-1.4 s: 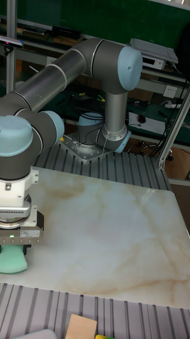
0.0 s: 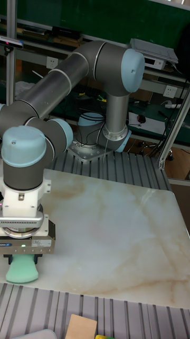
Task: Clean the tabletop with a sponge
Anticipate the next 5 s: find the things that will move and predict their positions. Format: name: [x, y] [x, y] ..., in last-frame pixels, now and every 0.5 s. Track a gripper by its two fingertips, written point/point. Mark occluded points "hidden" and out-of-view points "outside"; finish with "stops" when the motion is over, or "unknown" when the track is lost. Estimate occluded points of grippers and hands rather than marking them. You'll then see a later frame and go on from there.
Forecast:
green sponge: [23, 263] [25, 264] [26, 265] [28, 266] [30, 267] [31, 268] [32, 269] [32, 269] [32, 269] [32, 268] [31, 268]
robot gripper: [10, 264]/[36, 263] [11, 265]/[38, 264] [13, 266]/[39, 265] [15, 267]/[41, 266] [16, 268]/[42, 267] [18, 269]/[44, 268] [19, 270]/[45, 269] [19, 270]/[45, 269] [19, 270]/[45, 269] [19, 269]/[44, 268] [18, 268]/[43, 267]

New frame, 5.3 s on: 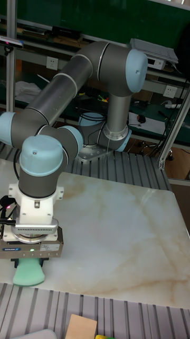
green sponge: [29, 267] [30, 268] [31, 270] [32, 271] [36, 272] [41, 272] [46, 273] [49, 274] [52, 275] [56, 276] [61, 276]
robot gripper: [16, 268]/[42, 266] [17, 269]/[43, 268] [18, 270]/[44, 269] [19, 272]/[45, 270] [23, 273]/[49, 271] [28, 273]/[54, 272] [33, 274]/[59, 272] [36, 275]/[62, 273] [39, 275]/[65, 274] [43, 276]/[69, 275] [48, 277]/[73, 276]

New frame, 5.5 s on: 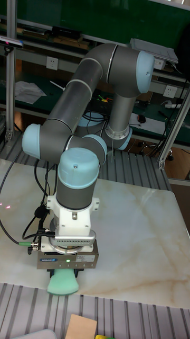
green sponge: [64, 276] [66, 276] [69, 277] [73, 277] [76, 277] [80, 277] [83, 277] [82, 277] [80, 276] [80, 275] [80, 274]
robot gripper: [51, 277]/[76, 276] [54, 277]/[79, 277] [57, 277]/[82, 277] [60, 277]/[85, 277] [64, 278]/[88, 278] [67, 278]/[92, 278] [71, 278]/[96, 278] [69, 278]/[94, 277] [67, 277]/[93, 276] [67, 276]/[92, 275] [67, 275]/[92, 273]

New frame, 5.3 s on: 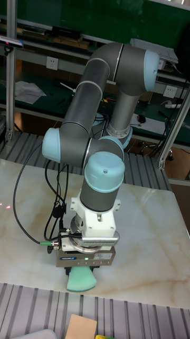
green sponge: [80, 273] [79, 274] [78, 275] [80, 280] [81, 283] [81, 283] [83, 282] [86, 282] [90, 282] [94, 282] [100, 281]
robot gripper: [67, 275]/[92, 272] [66, 276]/[91, 272] [65, 278]/[90, 273] [68, 283]/[92, 278] [69, 285]/[94, 281] [68, 285]/[93, 281] [70, 285]/[95, 281] [73, 285]/[98, 280] [78, 284]/[103, 280] [82, 284]/[107, 280] [88, 283]/[112, 280]

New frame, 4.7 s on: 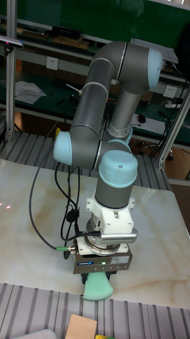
green sponge: [96, 282] [103, 281] [111, 281] [117, 281] [124, 280] [127, 275] [128, 269] [130, 264] [114, 260] [101, 260] [84, 260]
robot gripper: [84, 284]/[108, 280] [90, 283]/[115, 280] [98, 282]/[123, 280] [104, 282]/[129, 280] [112, 281]/[137, 279] [115, 276]/[139, 275] [117, 270]/[141, 269] [118, 265]/[142, 263] [102, 262]/[127, 258] [89, 262]/[114, 257] [71, 263]/[97, 256]

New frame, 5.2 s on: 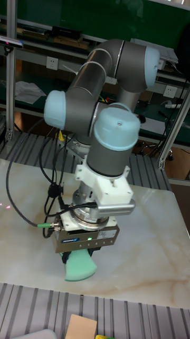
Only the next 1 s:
green sponge: [77, 260] [67, 264] [68, 268]
robot gripper: [64, 263]/[91, 256] [54, 267]/[81, 261] [54, 270]/[81, 265]

